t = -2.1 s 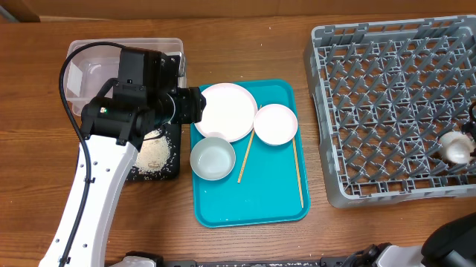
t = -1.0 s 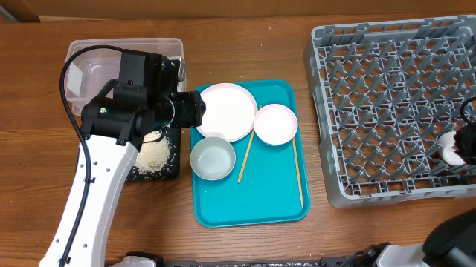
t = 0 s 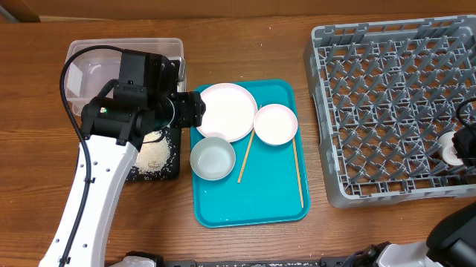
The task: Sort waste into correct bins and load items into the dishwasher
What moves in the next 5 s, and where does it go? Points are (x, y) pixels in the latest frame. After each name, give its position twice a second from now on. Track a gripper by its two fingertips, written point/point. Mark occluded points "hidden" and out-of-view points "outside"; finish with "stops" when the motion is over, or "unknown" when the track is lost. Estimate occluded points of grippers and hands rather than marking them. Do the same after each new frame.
white cup: (452, 148) (455, 145) stops
robot's left gripper: (179, 109)/(204, 108) (179, 109)/(204, 108) (179, 110)/(204, 108) (179, 110)/(204, 108) (179, 110)/(204, 108) (177, 109)/(202, 108) (177, 109)/(202, 108) (177, 109)/(202, 108) (174, 116)/(199, 114) (148, 126)/(175, 120) (102, 140)/(140, 121)
robot's right gripper: (462, 154)/(463, 157) (466, 148)/(469, 152) outside (434, 129)/(442, 139) (355, 153)/(365, 158) (337, 164)/(347, 168) (333, 163)/(343, 167) (330, 162)/(343, 167) (342, 121)/(357, 125) (302, 103)/(320, 102) (284, 114)/(303, 112)

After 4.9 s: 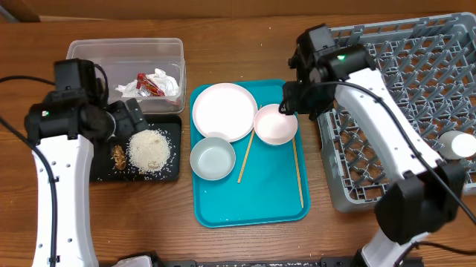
pink bowl: (275, 125) (275, 125) (275, 125) (275, 128) (282, 110) (351, 50) hidden hidden hidden (449, 84) hidden
robot's right gripper: (284, 112)/(303, 110) (286, 123)/(306, 122) (287, 130)/(306, 129) (296, 134)/(299, 134) (299, 126)/(299, 126) (383, 56)/(383, 56) outside outside outside (473, 98)/(475, 99) (433, 86)/(454, 95)

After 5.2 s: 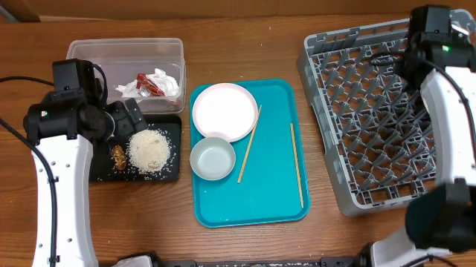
grey bowl: (213, 159) (213, 159) (213, 159) (217, 154) (239, 128) (321, 53) (379, 43) (427, 51) (417, 56) hidden (385, 72)
robot's right gripper: (409, 71)/(434, 82) (281, 113)/(307, 114) (236, 154)/(260, 150) (237, 164)/(248, 162) (260, 141)/(261, 141) (359, 52)/(360, 52) (468, 36)/(469, 36) (443, 62)/(443, 62) (418, 79)/(425, 80) (383, 73)/(407, 77) (300, 79)/(324, 84)

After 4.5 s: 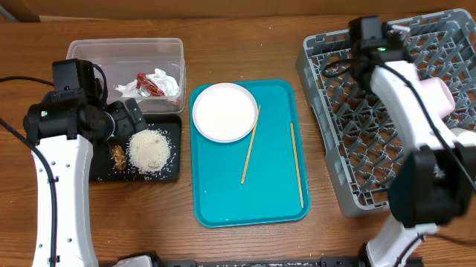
pink plate: (225, 113) (225, 113) (225, 113) (225, 113) (224, 115) (224, 121) (259, 99) (303, 72) (347, 44) (355, 57) (352, 62)
robot's right gripper: (383, 73)/(407, 77) (300, 79)/(324, 84) (254, 113)/(274, 113) (253, 120)/(266, 120) (256, 124)/(264, 124) (258, 126)/(259, 126) (260, 124)/(260, 124) (316, 48)/(317, 48) (398, 33)/(398, 33) (395, 62)/(396, 62) (355, 70)/(368, 69)

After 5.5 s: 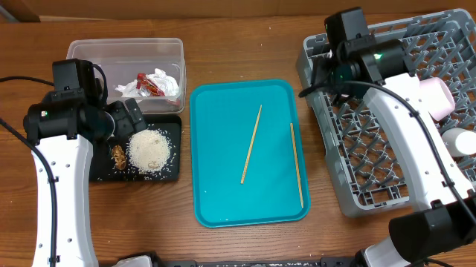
wooden chopstick: (297, 165) (297, 165) (297, 165) (296, 165) (293, 165) (295, 144) (298, 117) (344, 99) (347, 124) hidden hidden
robot's right gripper: (315, 85)/(340, 87) (285, 144)/(306, 144) (285, 163)/(304, 163) (284, 170)/(302, 171) (290, 174)/(299, 174) (294, 175)/(295, 175) (297, 141)/(297, 141) (355, 110)/(355, 110) (349, 141)/(350, 141) (340, 139)/(352, 136) (277, 108)/(289, 104)

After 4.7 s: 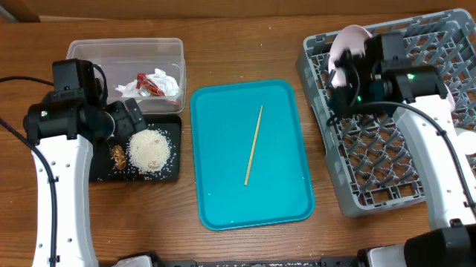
wooden chopstick: (254, 145) (254, 145) (255, 145) (263, 143) (297, 132) (332, 121) (353, 114) hidden hidden hidden hidden
robot's left gripper: (102, 140)/(140, 121) (102, 140)/(140, 121) (102, 140)/(140, 121) (102, 140)/(140, 121) (102, 140)/(140, 121) (102, 140)/(140, 121) (102, 140)/(140, 121) (102, 140)/(140, 121) (102, 140)/(140, 121) (102, 140)/(140, 121) (104, 149)/(144, 133)
robot's right gripper: (323, 104)/(336, 100) (260, 124)/(272, 122) (251, 149)/(266, 147) (257, 149)/(260, 149) (267, 142)/(267, 142) (337, 100)/(337, 100) (349, 131)/(349, 131) (342, 136)/(349, 134) (327, 88)/(347, 86) (335, 71)/(369, 76) (346, 93)/(384, 102)

